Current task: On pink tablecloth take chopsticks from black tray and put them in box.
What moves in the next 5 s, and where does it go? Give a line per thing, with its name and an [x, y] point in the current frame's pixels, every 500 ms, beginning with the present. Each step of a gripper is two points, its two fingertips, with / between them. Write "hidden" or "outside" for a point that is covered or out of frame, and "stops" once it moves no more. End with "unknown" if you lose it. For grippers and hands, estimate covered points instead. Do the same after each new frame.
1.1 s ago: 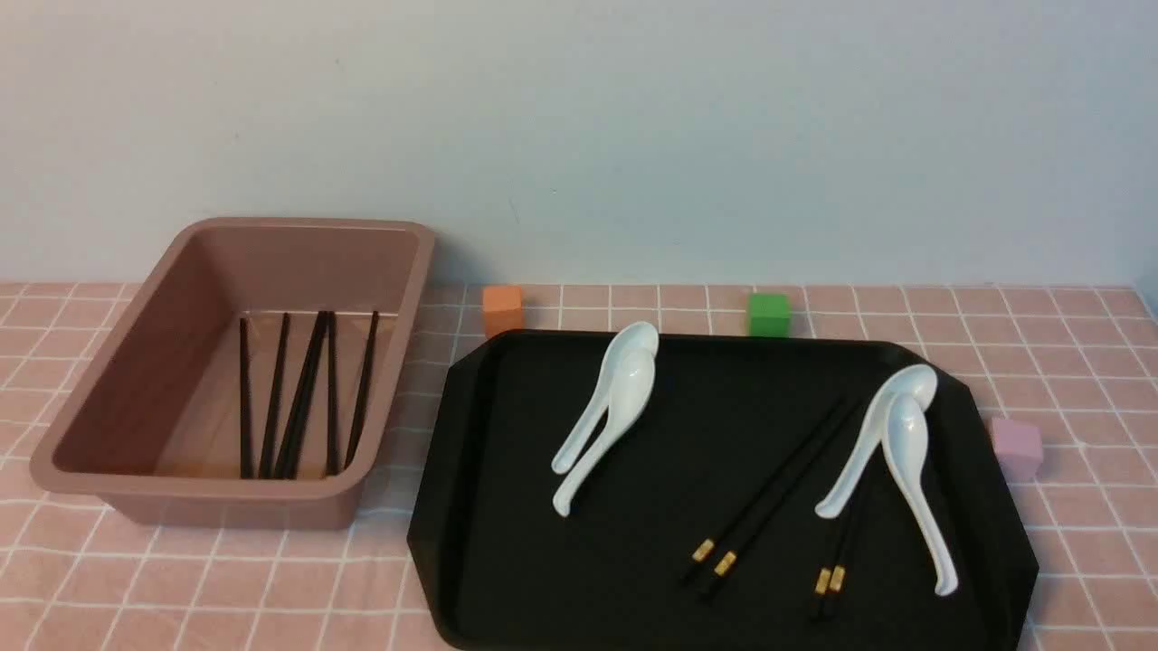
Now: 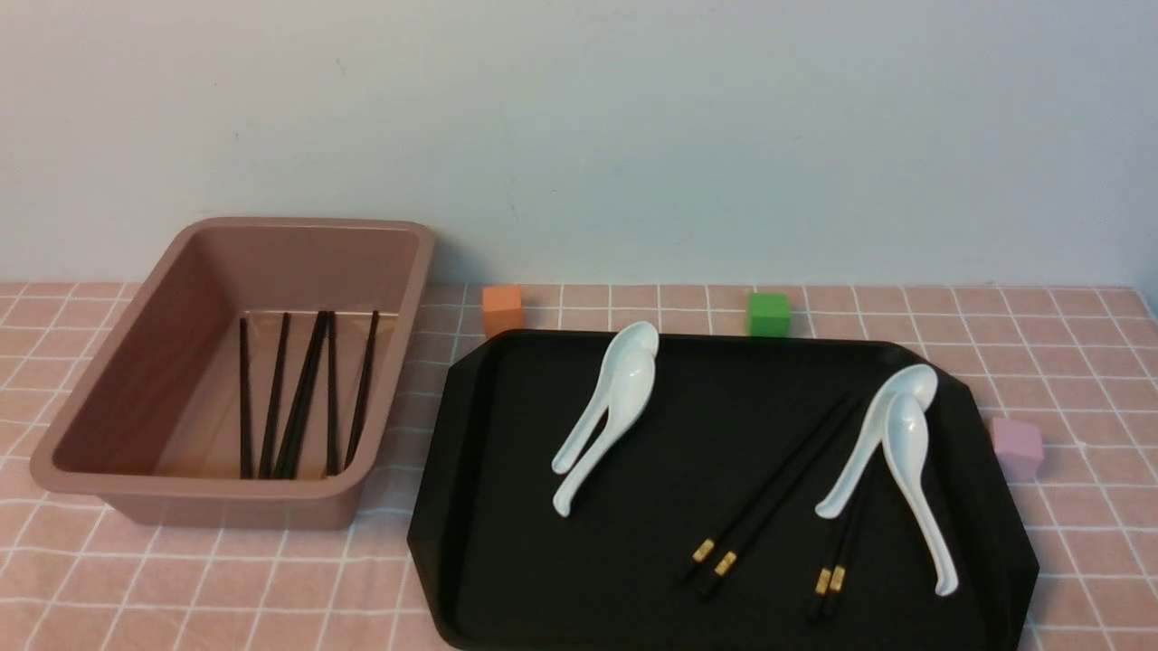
black chopstick pair with gold bands: [849, 508] [849, 508] [849, 508] [849, 508] [849, 508] [850, 508] [850, 508] [847, 513] [881, 484] [792, 386] [575, 250]
black chopstick pair with gold bands: [773, 495] [773, 495] [773, 495] [773, 495] [773, 495] [773, 495] [773, 495] [756, 497] [746, 499] stops
robot's right gripper: outside outside outside [882, 588]/[889, 588] [843, 568]/[896, 571] [817, 565]/[881, 576] [809, 558]/[868, 568] [842, 575]/[865, 577] [873, 572]/[897, 572] [941, 480]/[969, 480] [593, 342]/[617, 335]

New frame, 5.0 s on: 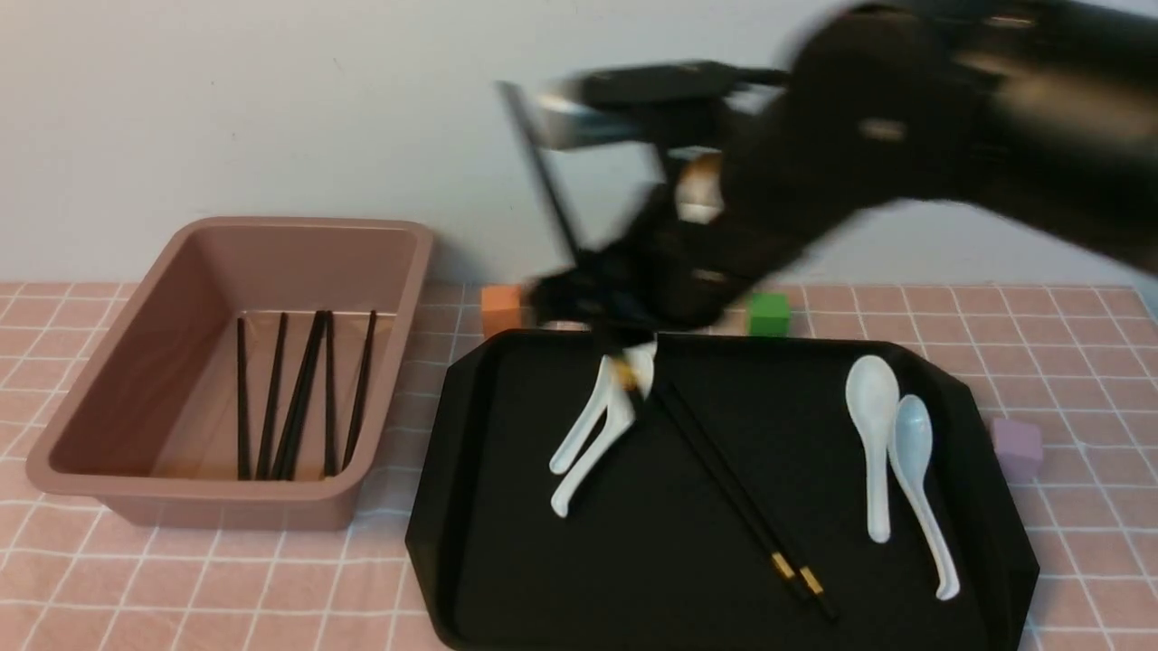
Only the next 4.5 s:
black chopstick pair with gold bands: [575, 250] [252, 255] [279, 376] [284, 400] stops
robot's right gripper: [593, 342]/[617, 335] [284, 340]/[307, 332] [273, 358]/[331, 337] [338, 99]/[386, 83] [782, 305]/[782, 305] [968, 366]/[968, 366] outside outside stops

